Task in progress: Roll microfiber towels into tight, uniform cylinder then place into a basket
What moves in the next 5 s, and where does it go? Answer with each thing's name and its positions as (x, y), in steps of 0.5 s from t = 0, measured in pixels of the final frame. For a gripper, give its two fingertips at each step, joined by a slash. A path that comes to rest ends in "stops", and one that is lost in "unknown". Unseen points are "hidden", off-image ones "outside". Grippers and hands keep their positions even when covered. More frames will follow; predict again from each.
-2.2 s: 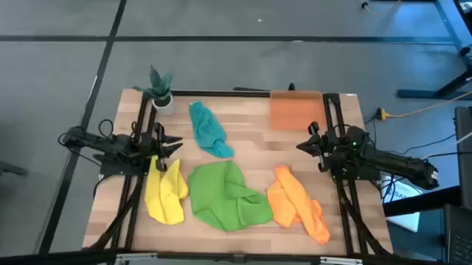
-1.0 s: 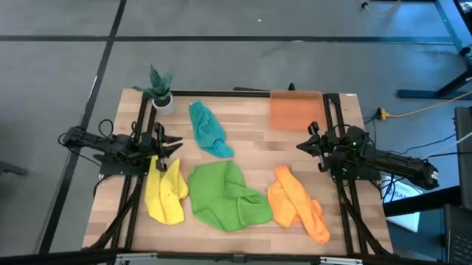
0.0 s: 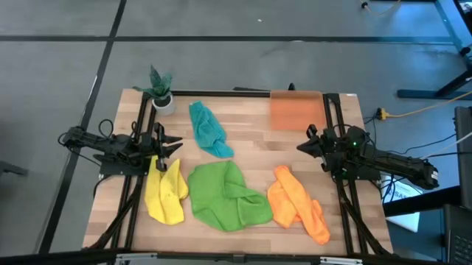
robot's left gripper: (183, 140)/(183, 144) (176, 131)/(176, 135) (171, 122)/(171, 124) (188, 148)/(188, 148) (188, 189)/(188, 189) (193, 200)/(193, 201) (199, 206)/(199, 210) (201, 211)/(201, 215) stops
robot's right gripper: (297, 148)/(297, 148) (297, 142)/(297, 141) (304, 134)/(304, 134) (299, 146)/(299, 146) (298, 176)/(298, 176) (296, 183)/(296, 183) stops

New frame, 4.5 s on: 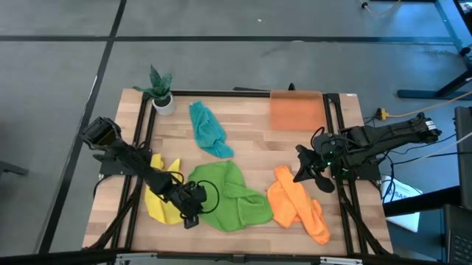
robot's left gripper: (203, 210)/(203, 213) (203, 211)/(203, 215) (203, 210)/(204, 213) (202, 213)/(202, 213) (204, 221)/(204, 221) (203, 210)/(203, 210) (198, 201)/(198, 201) (198, 200)/(198, 200) stops
robot's right gripper: (294, 183)/(294, 183) (294, 183)/(294, 183) (294, 183)/(294, 183) (294, 183)/(294, 183) (294, 184)/(292, 181) (289, 192)/(289, 187) (277, 208)/(279, 204) (269, 213)/(271, 210) (268, 214)/(270, 211) (270, 217)/(270, 217) (265, 217)/(265, 217)

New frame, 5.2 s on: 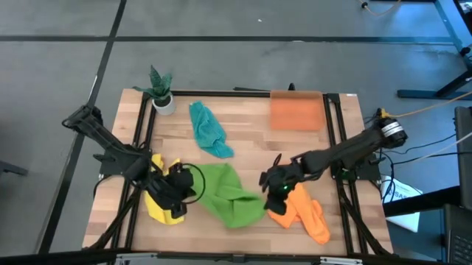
green microfiber towel: (226, 195) (233, 164) (239, 150) (237, 142) (236, 133) (238, 156) (240, 178) (240, 184) (239, 188) stops
robot's left gripper: (196, 193)/(196, 193) (197, 154)/(197, 154) (198, 140)/(198, 140) (196, 128)/(196, 128) (196, 125)/(196, 125) (201, 164)/(201, 164) (203, 201)/(203, 201) (203, 211)/(203, 211) (205, 224)/(205, 224) stops
robot's right gripper: (265, 208)/(265, 208) (272, 156)/(272, 156) (278, 133)/(278, 133) (280, 123)/(280, 123) (283, 116)/(283, 116) (284, 156)/(284, 156) (289, 183)/(289, 183) (291, 186)/(291, 186) (291, 193)/(291, 193) (291, 198)/(291, 198) (291, 201)/(292, 197)

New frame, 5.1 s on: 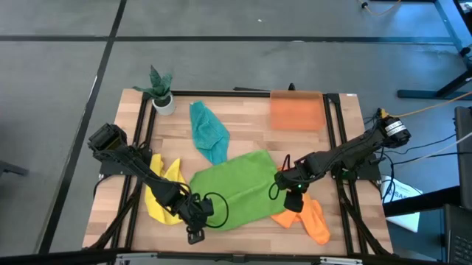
green microfiber towel: (238, 190) (242, 188) (247, 186) (251, 184) (255, 185) (259, 186) stops
robot's left gripper: (205, 227)/(205, 227) (214, 215)/(214, 215) (234, 193)/(234, 193) (250, 179)/(250, 179) (261, 175)/(261, 175) (278, 188)/(278, 188) (282, 193)/(282, 193) (282, 191)/(282, 192) (283, 186)/(283, 190) (254, 172)/(255, 176) (237, 171)/(238, 176)
robot's right gripper: (291, 202)/(292, 196) (290, 195)/(292, 189) (293, 186)/(295, 180) (294, 183)/(296, 177) (297, 177)/(299, 172) (298, 173)/(300, 168) (300, 172)/(301, 166) (300, 172)/(302, 166) (300, 172)/(302, 166) (294, 171)/(294, 164) (261, 175)/(262, 171)

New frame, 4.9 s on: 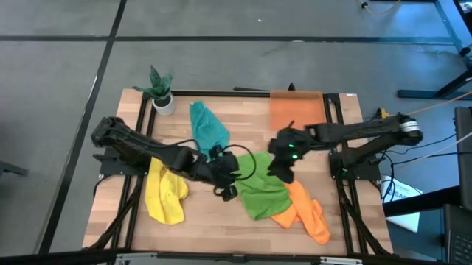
robot's right gripper: (267, 176)/(267, 171) (256, 171)/(259, 167) (253, 170)/(256, 167) (252, 174)/(255, 170) (252, 174)/(254, 171) (250, 173)/(252, 171) (251, 171)/(251, 171) (261, 160)/(261, 160) (266, 155)/(266, 155) (265, 158)/(266, 155) (272, 165)/(273, 160)

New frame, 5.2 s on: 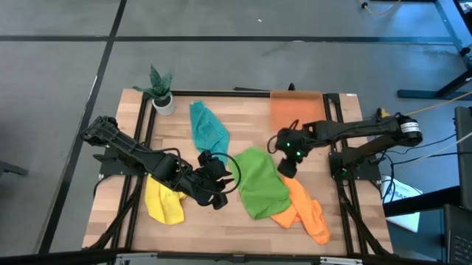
robot's left gripper: (232, 174)/(234, 179) (231, 176)/(233, 181) (231, 177)/(232, 182) (231, 177)/(232, 182) (231, 177)/(232, 182) (231, 178)/(232, 182) (230, 179)/(231, 183) (226, 180)/(228, 185) (226, 180)/(228, 185) (230, 185)/(231, 189) (247, 204)/(247, 209)
robot's right gripper: (282, 172)/(284, 168) (288, 188)/(291, 185) (287, 191)/(289, 189) (288, 194)/(289, 192) (290, 197)/(291, 197) (290, 199)/(291, 199) (286, 199)/(287, 197) (286, 200)/(288, 198) (284, 189)/(284, 186) (284, 176)/(282, 170) (296, 172)/(294, 166)

